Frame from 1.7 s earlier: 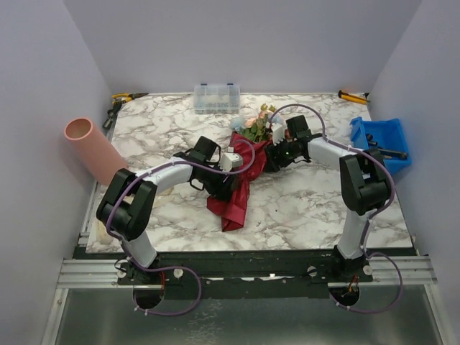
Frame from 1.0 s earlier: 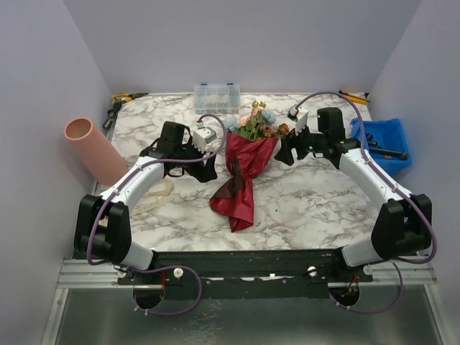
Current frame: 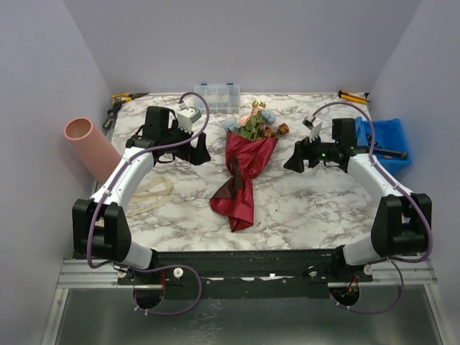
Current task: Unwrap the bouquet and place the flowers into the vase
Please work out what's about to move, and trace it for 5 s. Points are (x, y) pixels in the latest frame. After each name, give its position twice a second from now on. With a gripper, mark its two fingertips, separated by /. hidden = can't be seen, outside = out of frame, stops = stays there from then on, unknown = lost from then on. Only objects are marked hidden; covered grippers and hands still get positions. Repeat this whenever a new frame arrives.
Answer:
red and maroon wrapping paper: (241, 180) (241, 180) (241, 180) (241, 180) (241, 180) (241, 180) (241, 180) (239, 179) (228, 177) (226, 175) (234, 176)
peach rose stem with yellow bud: (247, 147) (247, 147) (247, 147) (247, 147) (247, 147) (247, 147) (247, 147) (247, 147) (243, 145) (238, 144) (238, 144)
blue flower stem: (236, 154) (236, 154) (236, 154) (236, 154) (236, 154) (236, 154) (236, 154) (235, 154) (231, 152) (226, 151) (226, 151)
rust-orange flower stem: (262, 154) (262, 154) (262, 154) (262, 154) (262, 154) (262, 154) (262, 154) (262, 154) (258, 152) (252, 149) (252, 149)
robot's left gripper: (194, 149)/(211, 158) (206, 173)/(220, 183) (218, 179)/(230, 193) (231, 177)/(241, 190) (232, 176)/(240, 185) (228, 174)/(231, 176) (224, 179)/(232, 183) (230, 180)/(230, 180) (197, 157)/(197, 157) (196, 156)/(196, 156) (222, 146)/(222, 146)
robot's right gripper: (284, 165)/(295, 157) (281, 174)/(291, 167) (281, 178)/(290, 170) (282, 174)/(290, 166) (276, 174)/(283, 167) (268, 173)/(276, 167) (252, 173)/(260, 165) (250, 178)/(258, 169) (248, 176)/(256, 167) (247, 175)/(256, 165) (251, 151)/(262, 137)

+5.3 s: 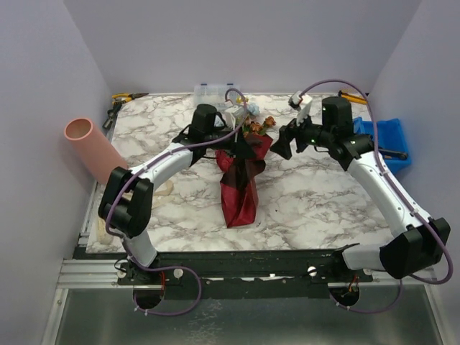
red and maroon wrapping paper: (241, 178) (254, 179) (245, 178) stops
robot's left gripper: (256, 155)/(256, 155) (282, 158)/(288, 163) (250, 140)/(255, 147) (263, 171)/(265, 173) (268, 167)/(270, 168) (267, 164)/(269, 165) (267, 165)/(269, 166) (264, 162)/(268, 164) (250, 138)/(255, 143) (240, 153)/(244, 154) (253, 160)/(257, 161)
robot's right gripper: (271, 147)/(286, 133) (297, 143)/(316, 135) (295, 148)/(311, 140) (291, 144)/(305, 136) (277, 167)/(284, 166) (267, 177)/(270, 178) (259, 179)/(261, 181) (260, 179)/(260, 179) (270, 170)/(271, 170) (265, 165)/(269, 167) (265, 165)/(266, 168)

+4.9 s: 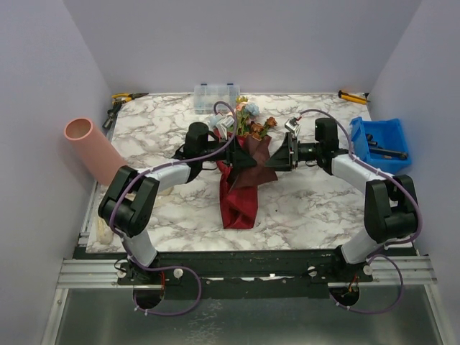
red and maroon wrapping paper: (244, 178) (247, 180) (259, 184) (268, 188) (269, 187) (271, 185) (272, 184) (271, 183) (266, 182) (257, 180) (247, 179)
robot's left gripper: (252, 160)/(256, 162) (254, 157)/(260, 160) (246, 154)/(253, 158) (253, 169)/(257, 171) (250, 170)/(253, 172) (254, 166)/(260, 170) (246, 144)/(258, 153) (246, 152)/(252, 155) (220, 140)/(220, 140) (179, 162)/(179, 162) (167, 166)/(170, 167)
robot's right gripper: (265, 164)/(266, 168) (268, 167)/(268, 167) (299, 179)/(299, 179) (319, 197)/(319, 197) (315, 198)/(328, 190) (289, 170)/(300, 165) (284, 176)/(292, 173) stops

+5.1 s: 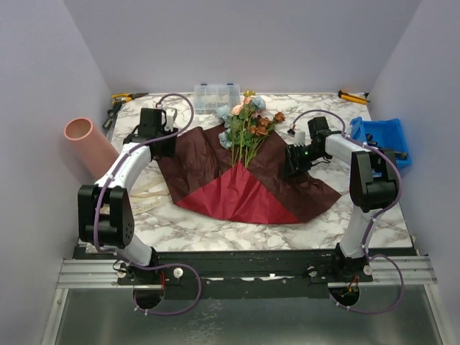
red and maroon wrapping paper: (246, 178) (246, 178) (246, 178) (247, 171) stops
robot's left gripper: (163, 150)/(173, 152) (192, 142)/(202, 146) (189, 163)/(196, 166) (188, 157)/(199, 160) (202, 148)/(214, 153) (208, 156)/(218, 159) (206, 156)/(215, 159) (209, 158)/(221, 161) (212, 157)/(222, 160) stops
robot's right gripper: (282, 176)/(289, 175) (282, 176)/(290, 175) (283, 176)/(291, 175) (287, 167)/(294, 166) (289, 166)/(297, 164) (302, 172)/(309, 170) (326, 175)/(332, 174) (318, 152)/(327, 150) (270, 165)/(279, 163) (257, 174)/(266, 172) (256, 180)/(259, 176)

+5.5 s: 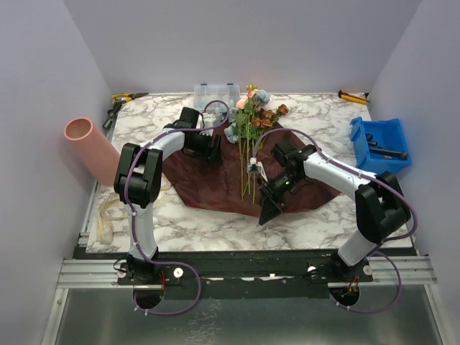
red and maroon wrapping paper: (247, 172) (247, 178) (246, 184) (246, 189) stops
robot's left gripper: (212, 161)/(223, 163) (220, 167)/(229, 175) (214, 204)/(220, 217) (212, 208)/(216, 226) (213, 194)/(220, 214) (193, 188)/(201, 206) (190, 167)/(204, 184) (183, 139)/(205, 146) (180, 138)/(203, 142) stops
robot's right gripper: (259, 223)/(259, 215) (261, 230)/(261, 220) (266, 229)/(263, 216) (271, 221)/(276, 204) (282, 225)/(289, 207) (283, 225)/(290, 208) (272, 193)/(283, 176) (250, 148)/(264, 141) (242, 146)/(252, 145) (244, 149)/(250, 149) (245, 149)/(248, 150)

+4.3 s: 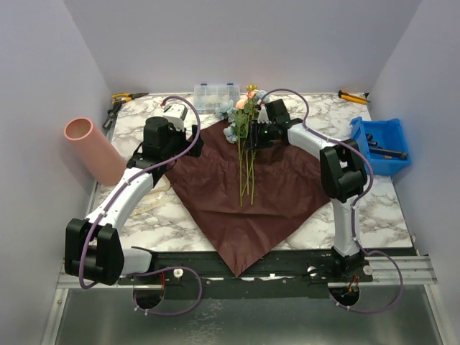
peach rose stem with yellow bud: (249, 135) (249, 133) (250, 131) (256, 122) (265, 119) (281, 107) (287, 86) (262, 94) (245, 108) (239, 113) (229, 113)
blue flower stem: (234, 141) (234, 141) (234, 142) (239, 141) (251, 141) (260, 141) (265, 141) stops
robot's left gripper: (180, 137)/(203, 142) (180, 137)/(203, 142) (180, 137)/(203, 142) (182, 138)/(204, 143) (188, 141)/(209, 146) (187, 143)/(208, 148) (186, 139)/(208, 143) (209, 128)/(220, 132) (228, 117)/(233, 118) (232, 113)/(237, 113) (235, 111)/(236, 111)
robot's right gripper: (244, 148)/(252, 148) (243, 150)/(248, 150) (249, 148)/(249, 148) (256, 132)/(256, 132) (271, 120)/(271, 120) (284, 137)/(284, 137) (291, 129)/(291, 129) (265, 135)/(265, 135) (252, 144)/(252, 144) (246, 148)/(246, 148) (243, 153)/(243, 153)

